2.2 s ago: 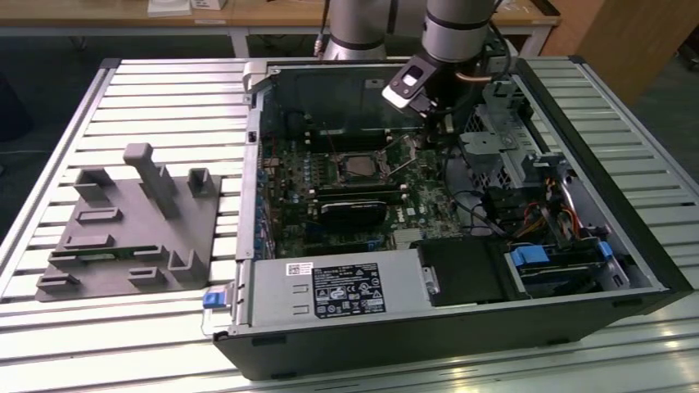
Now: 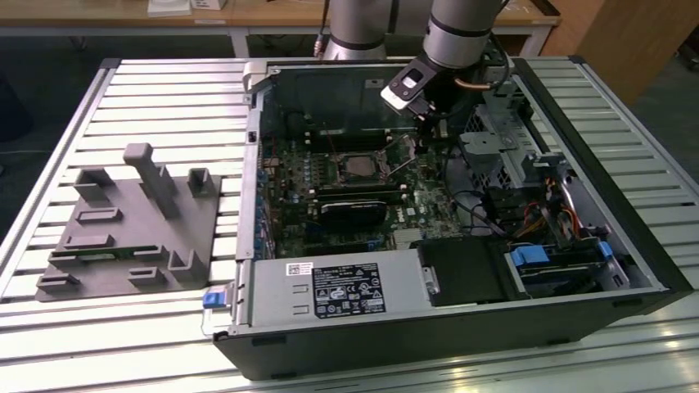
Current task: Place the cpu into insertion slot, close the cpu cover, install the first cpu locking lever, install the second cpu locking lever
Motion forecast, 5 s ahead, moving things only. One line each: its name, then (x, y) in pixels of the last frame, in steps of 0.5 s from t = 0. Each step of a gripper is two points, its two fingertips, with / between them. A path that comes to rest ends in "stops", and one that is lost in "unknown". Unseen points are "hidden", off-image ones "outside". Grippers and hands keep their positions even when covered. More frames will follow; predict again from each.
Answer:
metal CPU locking lever: (401, 167) (400, 167) (399, 166) (398, 165) (398, 165) (396, 164) (394, 163) (391, 162) (389, 162) stops
gripper: (417, 158)/(417, 158) (417, 158)/(417, 158) (416, 157)/(416, 157) (414, 157)/(414, 157) (411, 157)/(411, 157) (408, 157)/(408, 156) (402, 157)/(402, 156) (394, 157)/(394, 157) (388, 157)/(388, 157) stops

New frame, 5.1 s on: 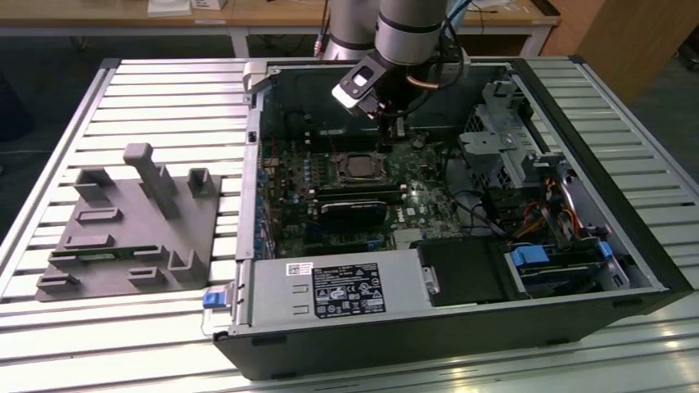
gripper: (383, 158)/(383, 158) (376, 159)/(376, 159) (370, 162)/(370, 162) (365, 165)/(365, 164) stops

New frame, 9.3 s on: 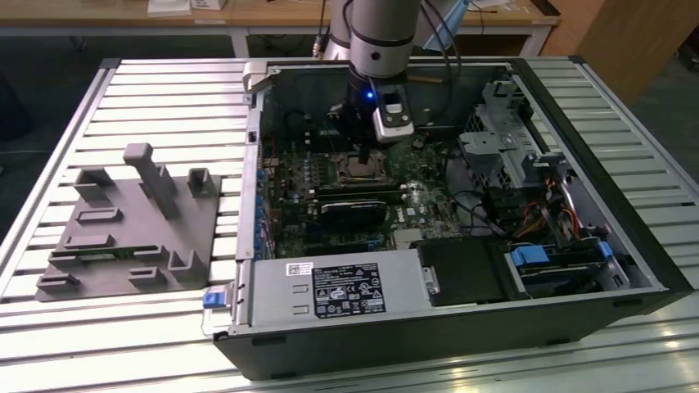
gripper: (364, 167)/(364, 167) (365, 167)/(365, 167) (366, 167)/(365, 167) (366, 167)/(365, 167) (365, 167)/(365, 167) (365, 167)/(365, 167) (365, 168)/(365, 168) (361, 169)/(361, 169) (357, 170)/(356, 170) (352, 171)/(351, 171) (348, 172)/(348, 172)

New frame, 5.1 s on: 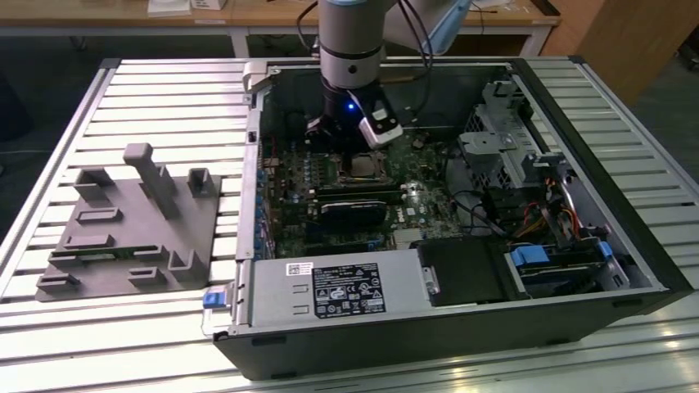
gripper: (348, 173)/(347, 173) (346, 174)/(346, 174) (346, 175)/(345, 175) (346, 175)/(345, 175) (346, 175)/(345, 175) (346, 173)/(345, 173) (346, 171)/(346, 171) (346, 169)/(346, 169) (348, 169)/(348, 169) (356, 169)/(356, 169) (361, 168)/(361, 168)

